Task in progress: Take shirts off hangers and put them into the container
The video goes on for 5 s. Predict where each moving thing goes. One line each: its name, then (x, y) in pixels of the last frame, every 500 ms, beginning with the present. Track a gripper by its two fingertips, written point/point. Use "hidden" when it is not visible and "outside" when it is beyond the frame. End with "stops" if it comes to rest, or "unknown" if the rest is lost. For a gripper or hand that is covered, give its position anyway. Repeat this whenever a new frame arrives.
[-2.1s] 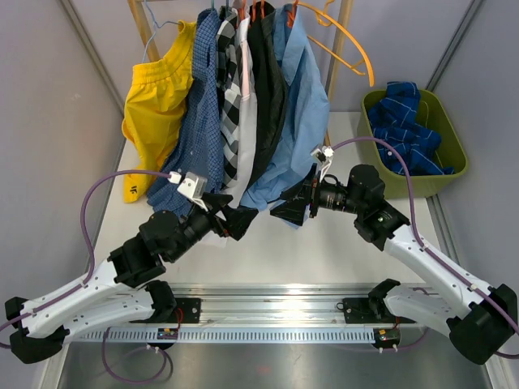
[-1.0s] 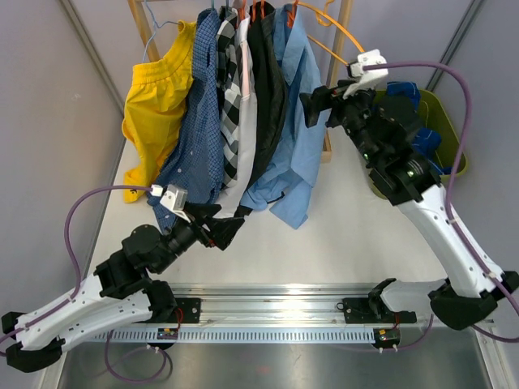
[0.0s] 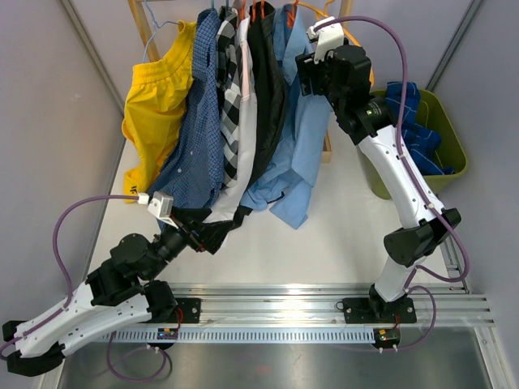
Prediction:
light blue shirt: (295, 130) (297, 128) (294, 115) (304, 120) (322, 129) (325, 187) (320, 219) (313, 226) (314, 228) (308, 228) (291, 224)
red-orange plastic hanger: (296, 41) (298, 39) (294, 29) (304, 33) (321, 42) (311, 152) (299, 212) (292, 224) (293, 225) (289, 221) (264, 207)
robot's left gripper: (211, 209)/(232, 220) (211, 210)/(232, 220) (211, 210)/(232, 220) (214, 210)/(236, 221) (216, 209)/(238, 219) (233, 203)/(257, 214) (264, 204)/(286, 211) (268, 202)/(289, 205) (270, 199)/(289, 200) (280, 199)/(282, 199) (234, 171)/(237, 171)
robot's right gripper: (303, 72)/(329, 63) (312, 73)/(317, 72) (313, 46)/(318, 44) (324, 36)/(330, 34) (355, 54)/(361, 52) (369, 171)/(374, 169) (334, 219)/(337, 217) (330, 217)/(332, 215) (330, 221)/(333, 218) (329, 220)/(332, 217) (319, 224)/(328, 213)

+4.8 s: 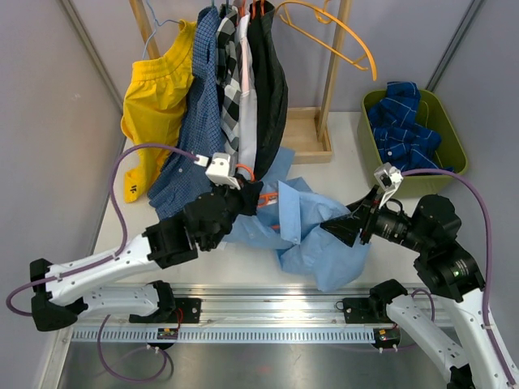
light blue shirt: (298, 225) (278, 223) (275, 234) (286, 232) (282, 232) (265, 235) (259, 246) stops
red-orange plastic hanger: (276, 211) (243, 205) (238, 230) (244, 225) (237, 219) (225, 210) (232, 206) (229, 217) (231, 229) (236, 230) (236, 227)
robot's left gripper: (257, 180)/(259, 181) (220, 176)/(223, 176) (214, 206)/(217, 206) (216, 208)/(218, 208) (207, 204)/(209, 204) (194, 193)/(196, 193) (205, 180)/(206, 180) (206, 189)/(208, 189) (222, 200)/(224, 201) (231, 200)/(234, 202) (231, 196)/(233, 197)
robot's right gripper: (321, 222)/(330, 212) (319, 219)/(319, 219) (335, 203)/(335, 203) (373, 195)/(373, 195) (364, 196)/(364, 196) (313, 210)/(313, 210) (285, 228)/(285, 228) (289, 221)/(317, 212) (295, 219)/(317, 200) (273, 251)/(282, 230) (277, 242)/(278, 239)

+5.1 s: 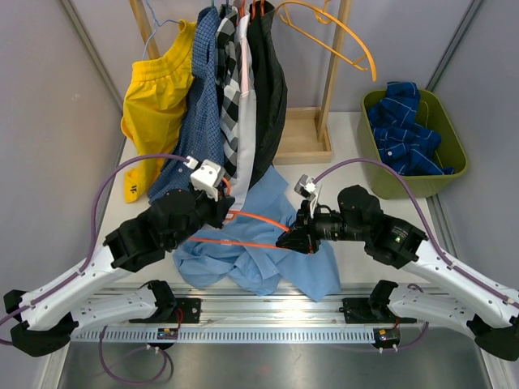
red-orange plastic hanger: (236, 227) (240, 220) (331, 145) (326, 130) (320, 116) (315, 85) (308, 58) (302, 33) (304, 37) (308, 39) (315, 38)
robot's left gripper: (230, 196)/(233, 197) (184, 181)/(215, 186) (142, 197)/(168, 188) (159, 197)/(187, 191) (172, 200)/(200, 196) (173, 201)/(199, 199) (173, 201)/(199, 199) (173, 201)/(199, 199) (174, 201)/(200, 199) (176, 201)/(201, 199) (184, 201)/(212, 200)
robot's right gripper: (277, 242)/(278, 239) (284, 238)/(286, 235) (357, 196)/(361, 194) (415, 183)/(420, 183) (346, 166)/(351, 165) (325, 116)/(329, 115) (318, 51)/(322, 50) (314, 59)/(318, 58) (315, 71)/(319, 70) (315, 111)/(343, 108) (282, 233)/(304, 224)

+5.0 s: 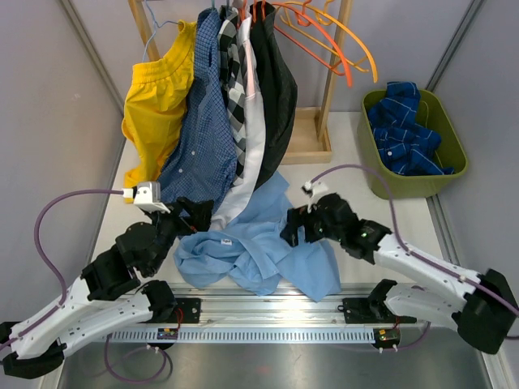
light blue shirt: (259, 246) (255, 245) (258, 243) (287, 227) (286, 233) (282, 236) (279, 237) (313, 216) (349, 194) (380, 152) (405, 117)
dark pinstriped shirt: (276, 103) (276, 103) (276, 103) (276, 105) (276, 107) (276, 109) (276, 110) (276, 112) stops
robot's left gripper: (184, 201)/(212, 200) (184, 200)/(211, 198) (181, 201)/(208, 199) (182, 202)/(208, 199) (182, 202)/(208, 199) (180, 203)/(206, 200) (176, 204)/(201, 201) (174, 206)/(199, 202) (177, 205)/(203, 202) stops
robot's right gripper: (282, 234)/(304, 225) (263, 247)/(283, 241) (277, 239)/(277, 239) (325, 200)/(325, 200) (273, 225)/(273, 225) (227, 245)/(247, 229) (234, 251)/(254, 238) (267, 228)/(268, 228) (343, 188)/(344, 188) (409, 110)/(410, 111) (466, 35)/(467, 36)

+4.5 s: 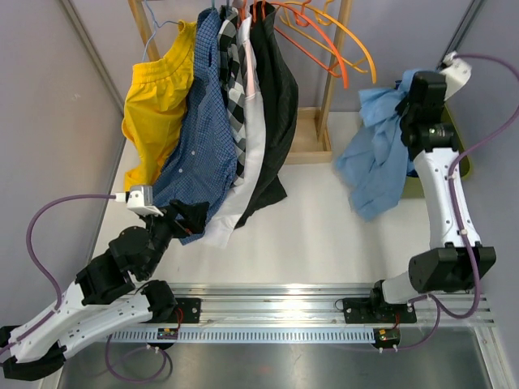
light blue shirt: (382, 146) (406, 115) (431, 84) (430, 100) (413, 136) (413, 137) (414, 136) stops
robot's left gripper: (181, 204)/(207, 202) (178, 204)/(204, 201) (181, 202)/(208, 200) (181, 202)/(208, 200) (178, 205)/(203, 202) (175, 208)/(199, 205) (175, 209)/(199, 205) (178, 208)/(202, 206) (178, 208)/(202, 206) (177, 209)/(201, 207) (174, 210)/(197, 208)
robot's right gripper: (413, 102)/(414, 103) (469, 33)/(470, 34) outside (453, 76)/(454, 77) (397, 140)/(398, 141) (398, 130)/(398, 131) (392, 103)/(411, 118) (428, 49)/(457, 69) (307, 96)/(337, 86) (278, 100)/(304, 88) (272, 74)/(297, 65)

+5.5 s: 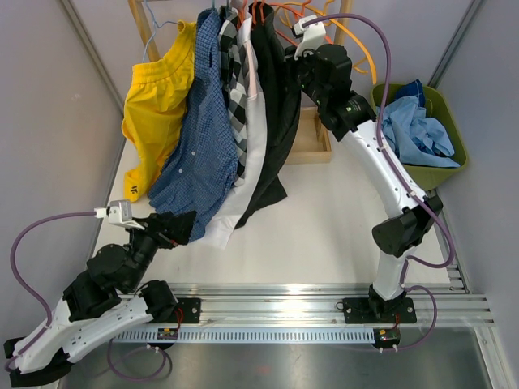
dark pinstriped shirt: (280, 116) (287, 115) (295, 114) (304, 115) (318, 132) (325, 182) (331, 215) (330, 224) (327, 225) (324, 227) (321, 227)
red-orange plastic hanger: (272, 41) (277, 38) (283, 35) (292, 35) (313, 63) (317, 146) (318, 190) (314, 205) (310, 209) (307, 210) (305, 206)
robot's left gripper: (171, 212)/(194, 210) (171, 212)/(194, 210) (172, 213)/(195, 211) (173, 213)/(197, 211) (178, 210)/(202, 209) (189, 207)/(212, 206) (232, 202)/(252, 205) (271, 197)/(285, 203) (283, 189)/(299, 197) (286, 181)/(305, 192) (294, 183)/(295, 183)
robot's right gripper: (279, 66)/(283, 65) (286, 35)/(291, 33) (292, 25)/(297, 23) (309, 21)/(314, 19) (350, 55)/(356, 54) (348, 149)/(352, 148) (352, 202)/(356, 201) (342, 209)/(344, 207) (336, 211)/(338, 209) (338, 209)/(338, 209) (343, 208)/(343, 208)

